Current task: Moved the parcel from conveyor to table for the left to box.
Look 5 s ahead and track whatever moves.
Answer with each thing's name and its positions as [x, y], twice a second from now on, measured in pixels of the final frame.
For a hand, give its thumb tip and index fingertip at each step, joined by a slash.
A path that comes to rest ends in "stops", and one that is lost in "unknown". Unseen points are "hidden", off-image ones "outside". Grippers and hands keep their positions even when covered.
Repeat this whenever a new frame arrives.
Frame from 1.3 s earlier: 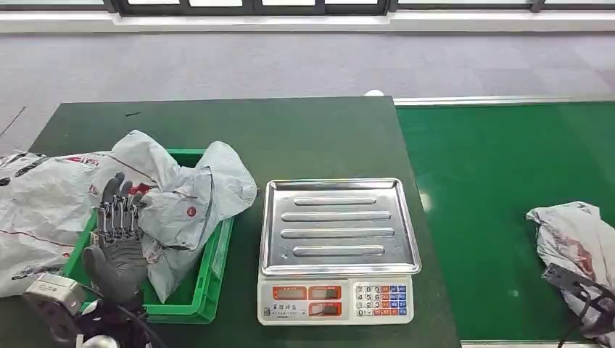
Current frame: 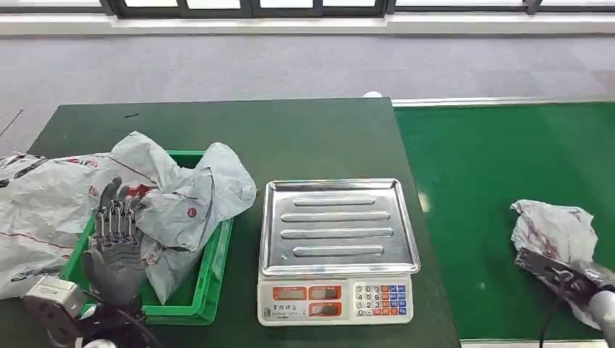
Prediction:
grey plastic parcel: [563, 256] [505, 180] [446, 104] [373, 132] [297, 187] [281, 201] [280, 204] [280, 208] [282, 209] stops
left robot hand: [90, 252]/[117, 179] [95, 245]/[122, 173] [99, 239]/[127, 167] [108, 230]/[137, 161] [118, 220]/[148, 156] [121, 210]/[145, 147] [122, 200]/[139, 137] [123, 190]/[134, 127] [189, 218]/[210, 160] [255, 246]/[286, 193] [272, 250]/[307, 203]
right robot hand: [557, 272]/[575, 250] [508, 221]/[523, 193] [458, 170]/[471, 136] [394, 183]/[399, 148] [327, 213]/[322, 177] [311, 233]/[305, 185] [307, 251]/[303, 189] [304, 269]/[302, 192] [322, 284]/[330, 197] [341, 299]/[359, 201] [347, 303]/[365, 202]

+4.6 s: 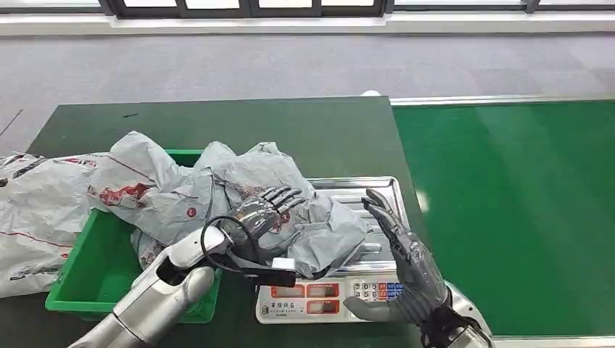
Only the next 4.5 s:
grey plastic parcel: [285, 211] [285, 211] [285, 211] [278, 214] [275, 195] [271, 162] [178, 102] [113, 139] [116, 168] [117, 185]
white parcel with red print: [154, 190] [154, 190] [154, 190] [154, 190] [152, 192] [148, 195] [149, 221] [146, 231] [144, 240] [142, 246]
left robot hand: [268, 252]/[302, 200] [273, 250]/[308, 204] [277, 252]/[309, 212] [276, 253]/[297, 230] [273, 236]/[292, 218] [268, 208]/[287, 191] [209, 149]/[207, 130] [160, 146]/[154, 123] [158, 177]/[151, 155] [157, 196]/[150, 174]
right robot hand: [345, 302]/[364, 202] [347, 303]/[365, 202] [347, 306]/[367, 206] [345, 303]/[362, 203] [346, 303]/[365, 201] [349, 308]/[370, 204] [350, 305]/[377, 202] [342, 318]/[366, 213] [341, 313]/[363, 209] [340, 311]/[361, 206]

